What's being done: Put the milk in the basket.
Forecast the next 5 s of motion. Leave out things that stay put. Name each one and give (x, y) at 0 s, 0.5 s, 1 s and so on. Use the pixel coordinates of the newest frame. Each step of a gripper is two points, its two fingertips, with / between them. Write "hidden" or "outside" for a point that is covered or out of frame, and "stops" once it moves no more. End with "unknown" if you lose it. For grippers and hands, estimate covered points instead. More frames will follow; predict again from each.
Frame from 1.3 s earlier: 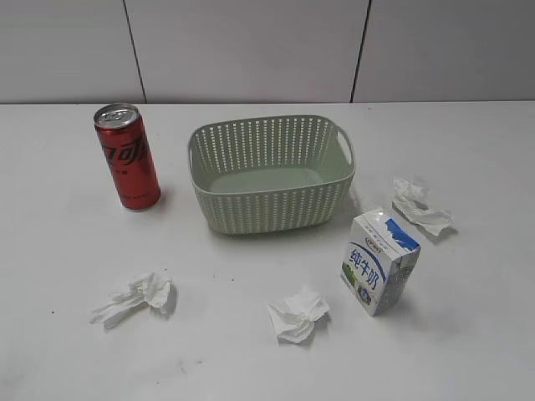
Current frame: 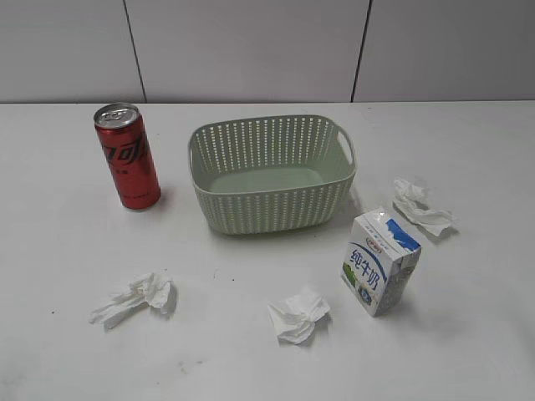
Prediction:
white and blue milk carton: (380, 262) (380, 262) (380, 262) (380, 262) (380, 262) (357, 174) (326, 102) (294, 132) (291, 152) (289, 167) (289, 167)
robot's right gripper: outside (452, 186)/(509, 173) (374, 238)/(425, 212) (367, 287)/(409, 263) (374, 291)/(398, 276) (373, 233)/(398, 217) (321, 110)/(348, 97) (287, 167)/(308, 156) (273, 178)/(310, 157) (294, 7)/outside (429, 32)/(489, 5)

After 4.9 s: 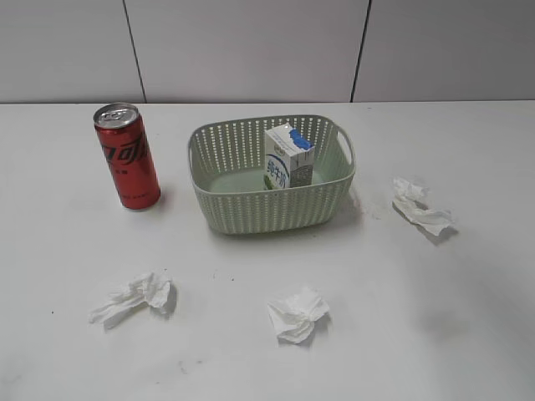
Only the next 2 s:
robot's right gripper: outside (522, 241)/outside outside stops

